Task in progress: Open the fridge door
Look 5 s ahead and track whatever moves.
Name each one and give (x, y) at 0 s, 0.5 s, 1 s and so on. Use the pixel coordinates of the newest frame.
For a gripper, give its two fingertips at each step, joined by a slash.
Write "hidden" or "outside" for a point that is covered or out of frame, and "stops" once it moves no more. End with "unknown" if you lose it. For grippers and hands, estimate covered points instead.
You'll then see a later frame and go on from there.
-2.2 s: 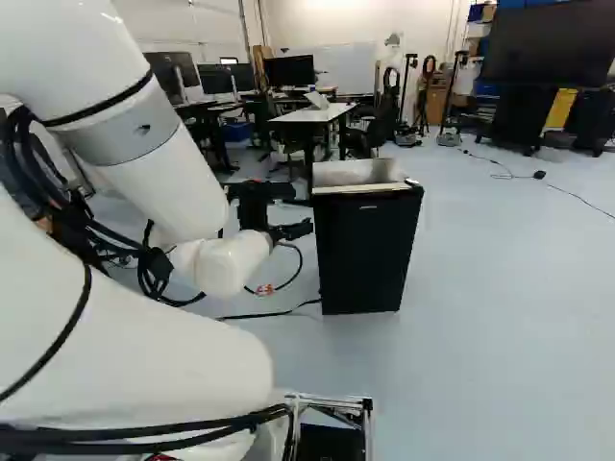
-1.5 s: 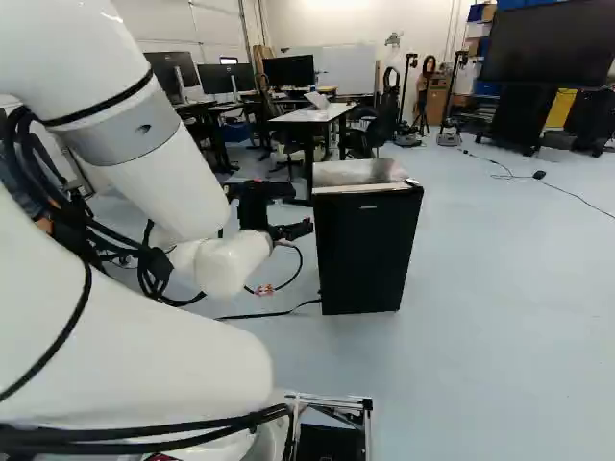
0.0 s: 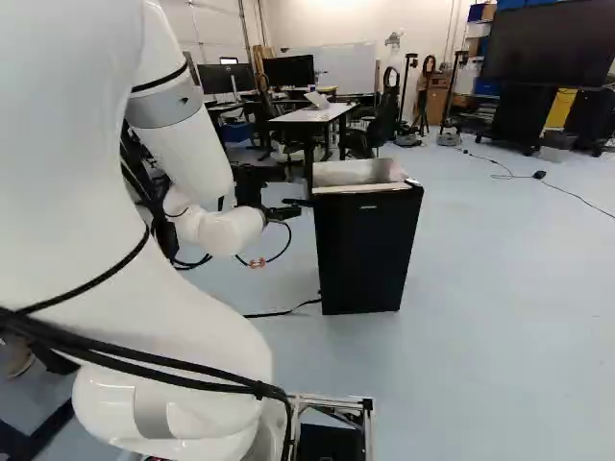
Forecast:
robot's right gripper: (257, 206)/(295, 207) (257, 199)/(294, 203) (258, 193)/(293, 199) (265, 194)/(297, 203) (278, 199)/(306, 211) (289, 202)/(315, 216) (299, 204)/(323, 219) (304, 205)/(327, 220) (305, 202)/(327, 218) (311, 201)/(332, 218) (317, 205)/(338, 224)

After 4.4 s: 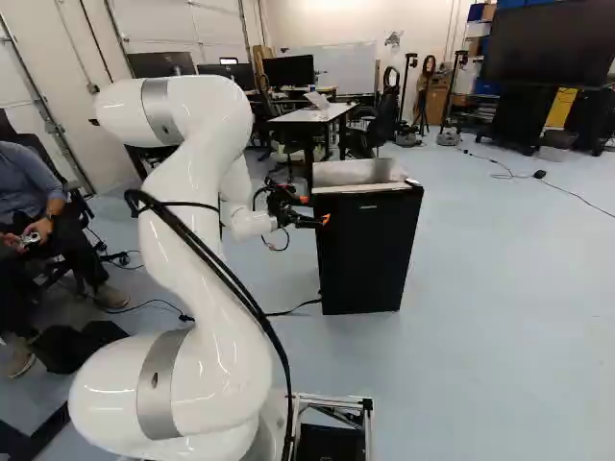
black mini fridge door: (365, 252) (366, 255) (369, 259) (375, 266) (380, 272) (384, 276) (384, 276) (385, 276) (389, 279) (393, 280) (397, 280)
robot's right gripper: (309, 201)/(330, 217) (316, 204)/(337, 222) (322, 212)/(343, 232) (332, 224)/(351, 247) (343, 239)/(359, 267) (351, 243)/(363, 275) (356, 241)/(366, 274) (368, 239)/(374, 273) (384, 241)/(386, 277) (396, 237)/(394, 274) (402, 230)/(399, 266)

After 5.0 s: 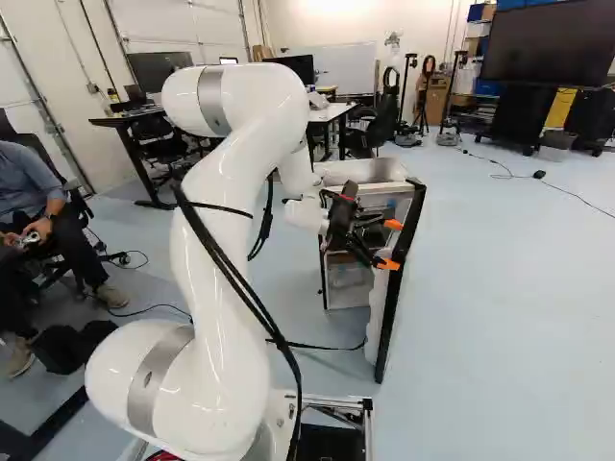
black mini fridge door: (397, 280) (399, 281) (402, 281) (404, 283) (406, 283) (423, 286) (433, 287) (440, 287) (446, 286) stops
robot's right gripper: (402, 230)/(399, 266) (405, 234)/(402, 271) (410, 244)/(408, 283) (412, 240)/(414, 278) (418, 233)/(425, 269) (440, 240)/(444, 279) (462, 250)/(464, 292) (468, 250)/(471, 293) (479, 243)/(487, 286) (485, 236)/(498, 279) (484, 236)/(499, 278)

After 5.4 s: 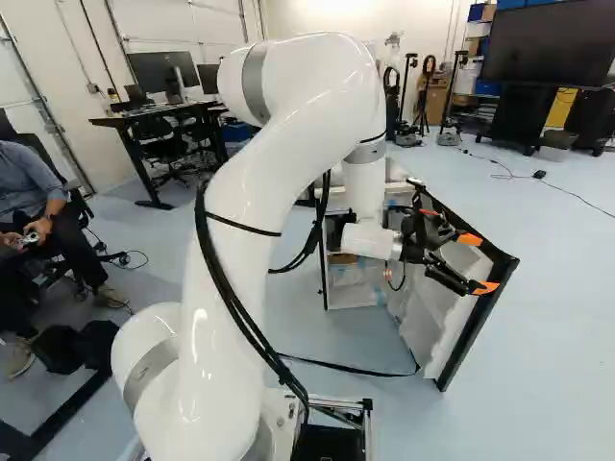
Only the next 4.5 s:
robot's right gripper: (481, 244)/(498, 288) (460, 244)/(483, 286) (434, 240)/(462, 278) (427, 238)/(456, 275) (413, 230)/(444, 263) (385, 219)/(418, 245) (343, 209)/(380, 228) (304, 210)/(343, 220) (278, 215)/(320, 219) (266, 219)/(308, 220)

